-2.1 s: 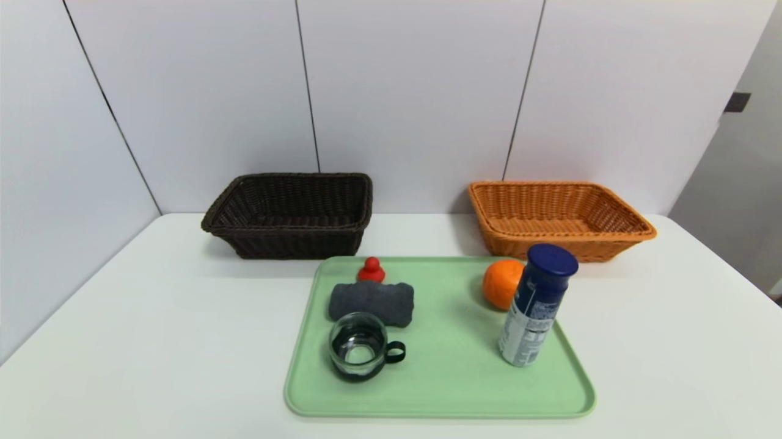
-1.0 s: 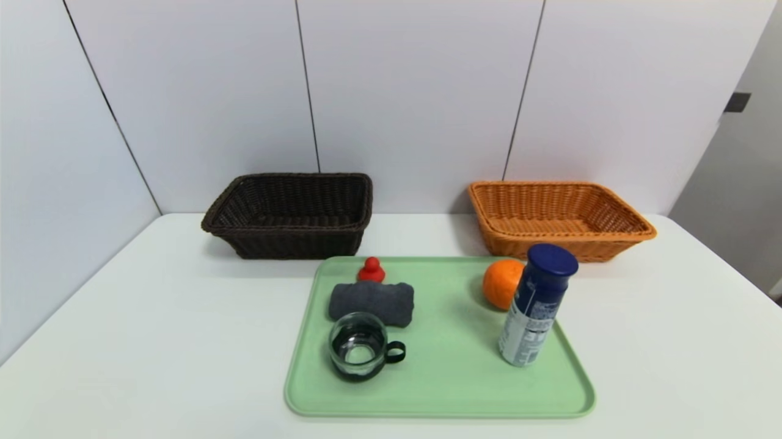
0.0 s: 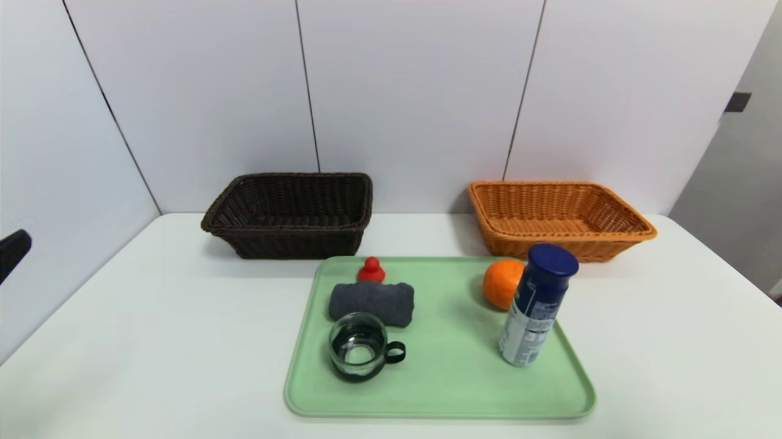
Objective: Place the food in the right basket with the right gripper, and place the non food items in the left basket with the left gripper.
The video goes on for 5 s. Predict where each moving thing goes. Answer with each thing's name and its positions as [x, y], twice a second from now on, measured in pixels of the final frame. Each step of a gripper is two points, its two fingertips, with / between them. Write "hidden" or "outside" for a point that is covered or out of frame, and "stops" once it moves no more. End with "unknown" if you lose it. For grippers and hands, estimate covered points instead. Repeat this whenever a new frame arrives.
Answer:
robot's left gripper: outside/[20, 238] [17, 182]/[103, 186] [83, 198]/[157, 200] [95, 205]/[165, 204] [100, 208]/[168, 206] [98, 211]/[167, 210] [88, 213]/[159, 212] [82, 214]/[154, 212] stops
robot's right gripper: outside [730, 181]/outside [647, 189]/[713, 174] [623, 260]/[683, 235] [624, 344]/[675, 292] [608, 379]/[653, 321] [578, 368]/[621, 312] [550, 341]/[595, 291] [515, 320]/[559, 278] [501, 332]/[543, 290] [497, 325]/[541, 285]

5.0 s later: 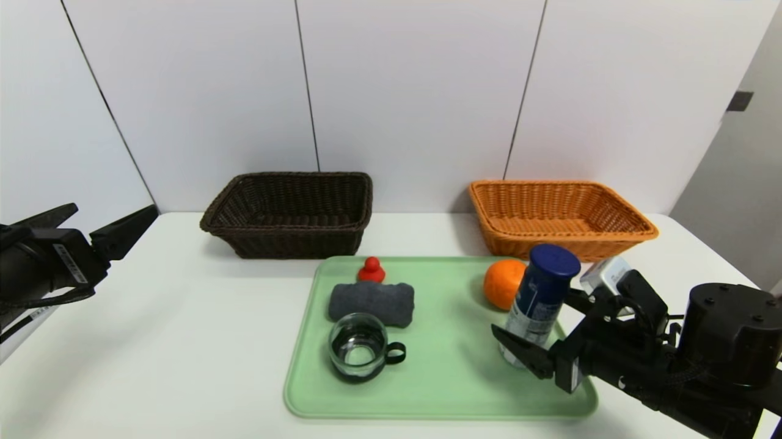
blue and white bottle: [536, 307] [536, 307] [536, 307] [536, 307] [538, 309] [544, 296] [567, 245] [604, 166] [657, 117] [645, 146] [624, 169]
robot's left gripper: [81, 212]/[153, 211] [81, 213]/[153, 211] [80, 213]/[152, 211] [79, 220]/[152, 218] [71, 218]/[145, 216] [66, 217]/[140, 216] [64, 219]/[139, 218] [62, 219]/[137, 218] [63, 219]/[138, 219] [66, 225]/[141, 226] [66, 225]/[140, 226]
robot's right gripper: [497, 325]/[541, 285] [495, 315]/[541, 279] [497, 320]/[544, 284] [500, 319]/[545, 284] [515, 313]/[536, 296] [519, 305]/[541, 288] [533, 263]/[557, 247] [568, 177]/[595, 167] [625, 124]/[653, 118] [622, 148]/[647, 145] [604, 170]/[627, 167]

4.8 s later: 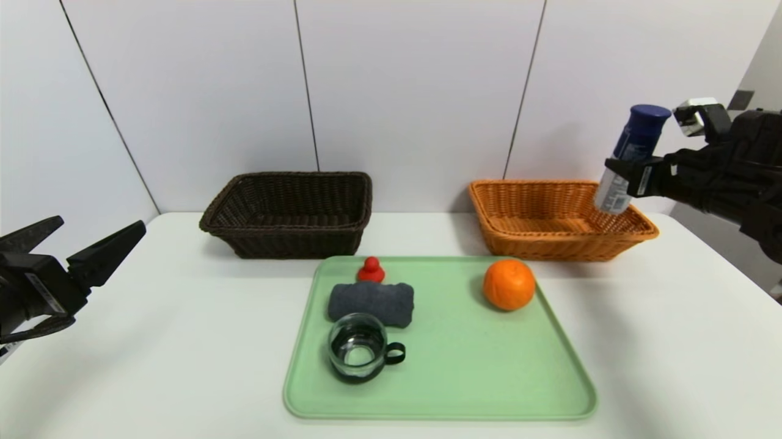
blue and white bottle: [631, 160] [613, 183] [610, 187] [607, 189] [608, 187] [607, 190] stops
robot's left gripper: [66, 225]/[140, 226] [65, 224]/[140, 225] [66, 224]/[140, 225] [65, 224]/[140, 225] [65, 223]/[139, 224] [64, 223]/[138, 224] [62, 222]/[136, 222] [58, 220]/[133, 221] [58, 215]/[133, 217] [56, 218]/[131, 220] [50, 225]/[126, 228]
robot's right gripper: [612, 159]/[636, 156] [596, 183]/[618, 181] [595, 187]/[616, 185] [595, 188]/[617, 186] [594, 185]/[616, 184] [596, 181]/[620, 180] [588, 182]/[628, 178] [599, 178]/[649, 173] [641, 158]/[707, 151] [590, 174]/[654, 148] [546, 221]/[601, 188]

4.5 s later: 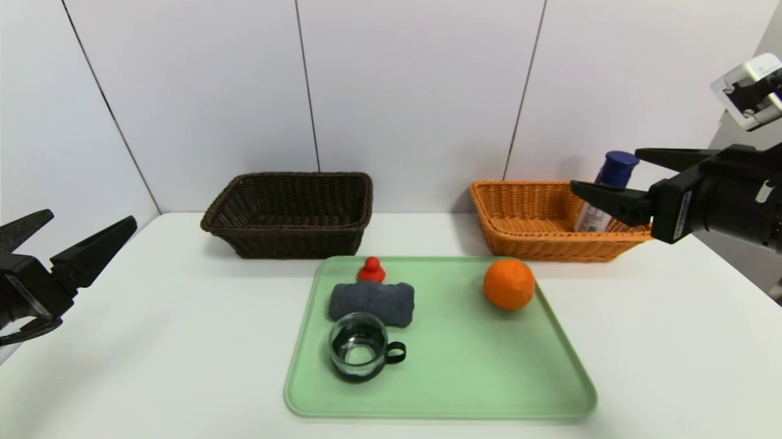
orange fruit: [508, 284] [508, 284] [508, 284] [508, 284] [508, 284] [508, 284] [509, 284] [511, 282] [517, 237] [531, 158] [539, 176]
robot's left gripper: [56, 218]/[131, 221] [49, 224]/[125, 227] [42, 241]/[119, 245] [34, 244]/[113, 248] [34, 243]/[112, 248] [35, 244]/[113, 249] [35, 244]/[113, 249] [35, 244]/[114, 249] [39, 248]/[117, 253] stops
robot's right gripper: [585, 177]/[648, 150] [544, 223]/[598, 190] [514, 257]/[562, 226] [504, 272]/[550, 243] [489, 273]/[534, 250] [483, 282]/[527, 261] [491, 281]/[521, 267] [493, 280]/[522, 267] [496, 242]/[526, 228] [511, 153]/[545, 143] [528, 166]/[561, 159]

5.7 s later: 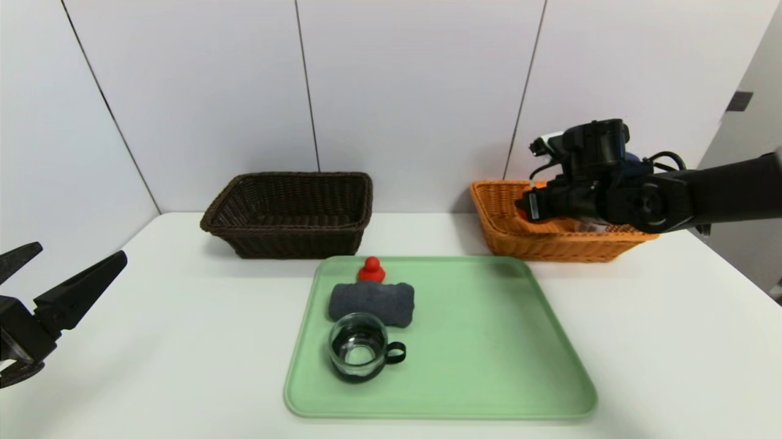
robot's left gripper: [44, 251]/[121, 256] [44, 252]/[121, 256] [44, 251]/[121, 255] [44, 251]/[121, 255] [44, 250]/[121, 254] [43, 250]/[120, 254] [43, 251]/[120, 255] [42, 250]/[119, 255] [42, 245]/[120, 251] [61, 225]/[137, 239] [164, 235]/[225, 282]
robot's right gripper: [525, 198]/[555, 191] [520, 200]/[550, 194] [516, 205]/[545, 198] [516, 203]/[545, 196] [512, 199]/[548, 191] [509, 197]/[552, 188] [504, 185]/[552, 174] [503, 146]/[561, 132] [610, 140]/[691, 124] [731, 255]/outside [774, 339]/outside

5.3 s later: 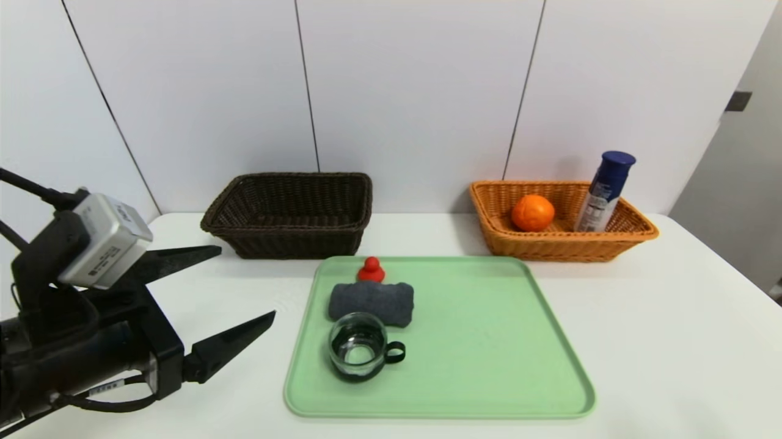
robot's left gripper: [221, 257]/[272, 316] [249, 285]/[297, 336] [269, 290]/[316, 330] [300, 322]/[345, 361] [318, 339]/[363, 384] [331, 348]/[376, 396] [334, 339]/[380, 381] [327, 328]/[375, 368] [334, 329]/[382, 370] [346, 327]/[395, 370] [346, 333]/[395, 374]

